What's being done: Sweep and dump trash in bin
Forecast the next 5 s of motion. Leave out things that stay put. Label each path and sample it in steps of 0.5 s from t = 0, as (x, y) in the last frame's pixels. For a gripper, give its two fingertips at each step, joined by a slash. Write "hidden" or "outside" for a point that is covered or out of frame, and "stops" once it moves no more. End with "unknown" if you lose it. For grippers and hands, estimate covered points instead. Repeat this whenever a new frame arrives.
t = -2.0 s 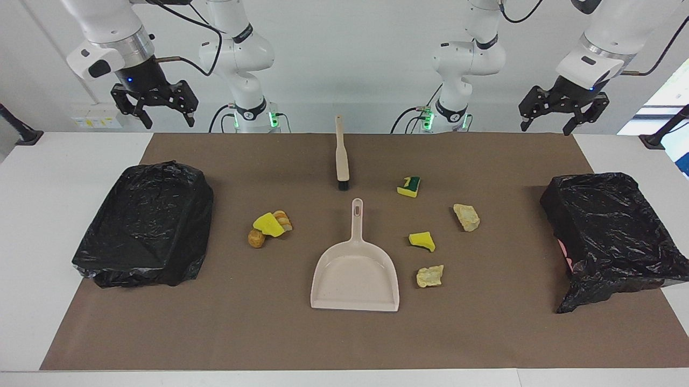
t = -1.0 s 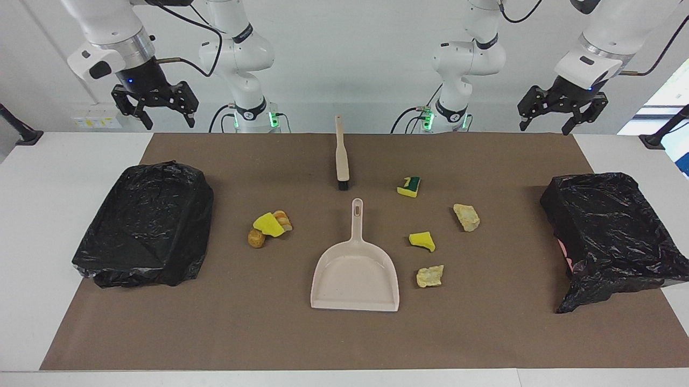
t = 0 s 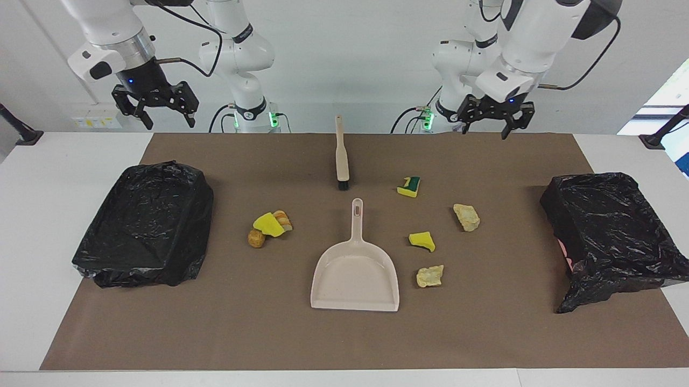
beige hand brush: (341, 157) (341, 157) (341, 157) (341, 157) (341, 157) (341, 157) (354, 161) (409, 175) (452, 184) (471, 190) (467, 195)
robot's left gripper: (421, 133)/(455, 136) (374, 132)/(405, 135) (342, 131)/(369, 134) (330, 134)/(355, 137) (329, 138)/(352, 140) (337, 141)/(345, 141) (357, 138)/(364, 138) (400, 157)/(408, 155) (444, 171)/(450, 168) (457, 176)/(464, 173) (449, 179)/(456, 177)
robot's right gripper: (152, 127)/(191, 125) (153, 127)/(192, 125) (153, 127)/(192, 125) (158, 126)/(197, 124) (163, 121)/(201, 118) (174, 126)/(213, 122) (174, 133)/(212, 129) (217, 158)/(255, 155) (295, 208)/(329, 209) (335, 217)/(366, 219) (341, 216)/(370, 218)

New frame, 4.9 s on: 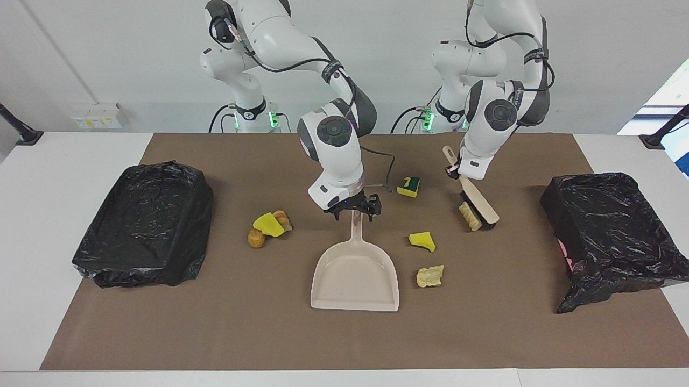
beige hand brush: (474, 193) (446, 200) (456, 209) (463, 227) (474, 261) (461, 263) (443, 241) (432, 225) (451, 222) (457, 224) (445, 222)
beige dustpan: (355, 269) (355, 269) (361, 268) (369, 270) (354, 251) (343, 233) (344, 216) (348, 204) (346, 198) (347, 195) (351, 193)
yellow sponge piece: (422, 241) (422, 241) (422, 241) (422, 241) (422, 241) (422, 241) (415, 231) (409, 221) stops
pale bread chunk: (469, 217) (433, 219) (428, 219) (427, 219) (427, 219) (427, 219) (426, 215) stops
pale bread chunk: (430, 276) (430, 276) (430, 276) (430, 276) (430, 276) (427, 273) (416, 253) (406, 235) stops
robot's left gripper: (453, 179)/(460, 177) (437, 177)/(445, 177) (453, 184)/(461, 185) (473, 217)/(482, 220) (485, 244)/(494, 248) (471, 241)/(479, 246) (453, 217)/(459, 223) (442, 203)/(450, 207) (452, 193)/(460, 194) (456, 203)/(464, 205) (428, 192)/(435, 194)
robot's right gripper: (340, 217)/(370, 218) (343, 217)/(368, 218) (354, 217)/(364, 217) (336, 216)/(346, 212) (299, 207)/(308, 201) (286, 210)/(291, 201) (288, 202)/(292, 193) (298, 191)/(301, 183) (296, 191)/(298, 183) (295, 185)/(298, 177) (301, 182)/(304, 174)

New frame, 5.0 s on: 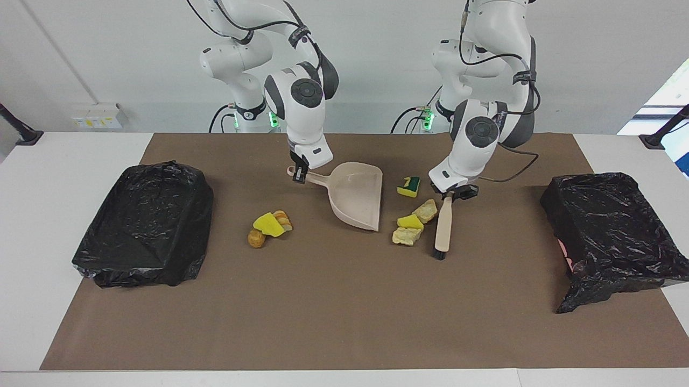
beige hand brush: (445, 221) (409, 202) (391, 180) (405, 161) (411, 154) (400, 162) (381, 168) (388, 166) (394, 164) (387, 158) (381, 154)
beige dustpan: (351, 192) (351, 193) (351, 192) (351, 188) (351, 186) (350, 187) (349, 187) (349, 187) (346, 194) (309, 195) (283, 196)
green and yellow sponge: (409, 187) (409, 185) (408, 184) (406, 184) (405, 184) (388, 187) (367, 189) (368, 190) (366, 197) (332, 199) (304, 200)
yellow sponge piece: (410, 221) (384, 212) (358, 193) (349, 186) (346, 183) (345, 183) (342, 184) (341, 184) (338, 189) (303, 189) (276, 190)
pale bread chunk: (425, 211) (395, 197) (371, 183) (363, 174) (360, 171) (359, 172) (356, 172) (355, 173) (355, 178) (323, 178) (299, 177)
pale bread chunk: (407, 235) (386, 227) (365, 211) (363, 205) (362, 202) (361, 203) (360, 203) (360, 204) (354, 211) (312, 215) (281, 215)
robot's left gripper: (427, 191)/(434, 193) (399, 170)/(405, 173) (378, 151)/(385, 153) (391, 141)/(398, 139) (399, 144)/(405, 140) (380, 156)/(386, 154) (362, 148)/(369, 148) (383, 145)/(390, 145) (385, 144)/(392, 143) (378, 141)/(386, 140) (359, 131)/(366, 131)
robot's right gripper: (301, 182)/(304, 174) (302, 181)/(305, 173) (302, 181)/(305, 173) (302, 183)/(303, 174) (302, 184)/(303, 175) (301, 183)/(302, 175) (301, 183)/(302, 175) (301, 183)/(302, 175) (297, 186)/(299, 177) (257, 186)/(261, 178) (186, 177)/(193, 168)

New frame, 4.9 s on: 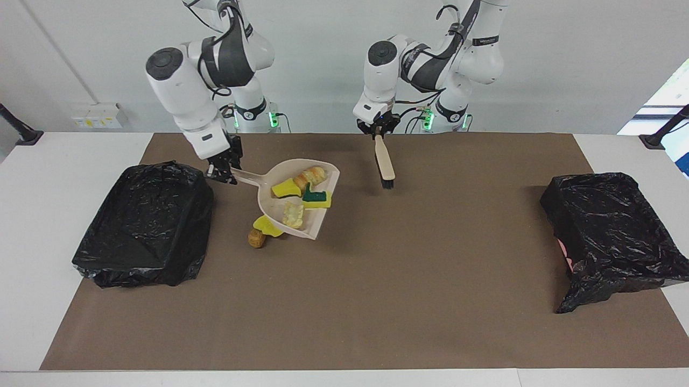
beige hand brush: (382, 155) (366, 145) (365, 145) stops
beige dustpan: (294, 195) (184, 205) (132, 202) (103, 202) (97, 200) (94, 200) (92, 203) (89, 202) (88, 192) (90, 191) (99, 184)
green and yellow sponge: (315, 199) (202, 211) (153, 209) (131, 206) (132, 201) (137, 196) (148, 192) (157, 192) stops
yellow sponge piece: (286, 189) (180, 194) (127, 194) (97, 195) (95, 196) (98, 197) (105, 202) (106, 201) (112, 194) (125, 201) (142, 209)
pale bread chunk: (309, 176) (209, 188) (156, 185) (127, 186) (117, 183) (115, 182) (131, 187) (142, 195) stops
pale bread chunk: (293, 214) (171, 225) (124, 223) (109, 220) (118, 215) (127, 213) (127, 216) (130, 218) (154, 213) (160, 212) (160, 212)
robot's left gripper: (360, 132)/(367, 131) (357, 129)/(364, 129) (356, 129)/(363, 128) (352, 134)/(371, 133) (368, 160)/(396, 162) (434, 178)/(469, 181) (509, 142)/(549, 145) (513, 132)/(553, 135) (516, 132)/(556, 136) (517, 129)/(557, 134) (519, 127)/(559, 131)
robot's right gripper: (193, 177)/(200, 169) (112, 179)/(121, 170) (59, 181)/(68, 172) (18, 189)/(25, 179) (10, 201)/(13, 191) (13, 211)/(10, 201) (6, 212)/(3, 201) outside (3, 176)/(5, 164) (11, 174)/(13, 162) (26, 159)/(29, 148)

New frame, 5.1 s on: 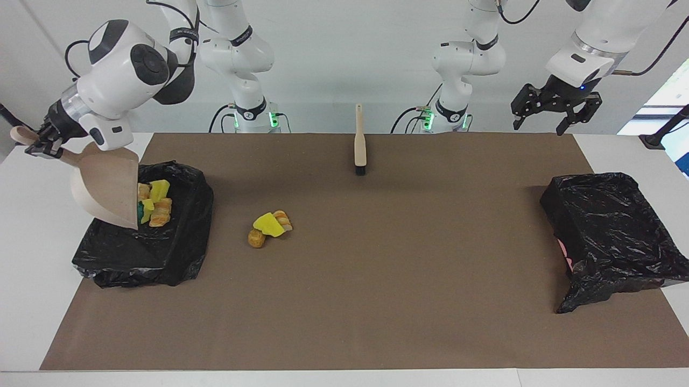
beige dustpan: (101, 183) (139, 175) (183, 198) (229, 216) (269, 232) (329, 251) (367, 266) stops
robot's left gripper: (519, 127)/(560, 131) (519, 126)/(559, 131) (520, 125)/(560, 130) (520, 124)/(560, 129) (521, 124)/(562, 129) (531, 125)/(571, 128) (528, 123)/(568, 127) (523, 119)/(562, 123) (524, 119)/(563, 123) (523, 127)/(561, 130) (488, 172)/(527, 178)
robot's right gripper: (31, 152)/(35, 141) (68, 131)/(76, 122) (124, 145)/(135, 139) (207, 162)/(219, 159) (289, 178)/(300, 178) (339, 194)/(350, 193) (363, 212)/(373, 212) (364, 218)/(374, 217) (359, 218)/(378, 217) (349, 195)/(381, 193) (346, 153)/(377, 151)

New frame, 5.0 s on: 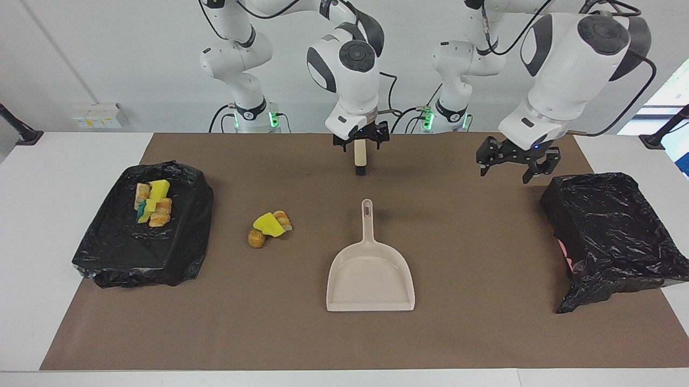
beige hand brush: (360, 144) (360, 144) (360, 144) (360, 144) (359, 144) (344, 146) (311, 151) (263, 170) (233, 190) (232, 206) (252, 207)
beige dustpan: (369, 270) (369, 270) (369, 270) (369, 270) (368, 270) (371, 269) (379, 267) (377, 255) (371, 238) (361, 222) (355, 216)
robot's left gripper: (485, 174)/(524, 180) (414, 204)/(449, 207) (363, 219)/(396, 222) (352, 224)/(383, 226) (358, 226)/(377, 227) (364, 226)/(374, 227) (396, 221)/(407, 225) (411, 218)/(419, 225) (403, 200)/(408, 208) (392, 192)/(396, 200) (393, 194)/(396, 201)
robot's right gripper: (346, 151)/(376, 149) (344, 125)/(371, 124) (346, 125)/(370, 124) (347, 125)/(371, 125) (356, 127)/(363, 127) (354, 128)/(360, 128) (320, 125)/(327, 126) (262, 147)/(269, 148) (224, 174)/(233, 175) (230, 184)/(238, 184) (255, 183)/(263, 183)

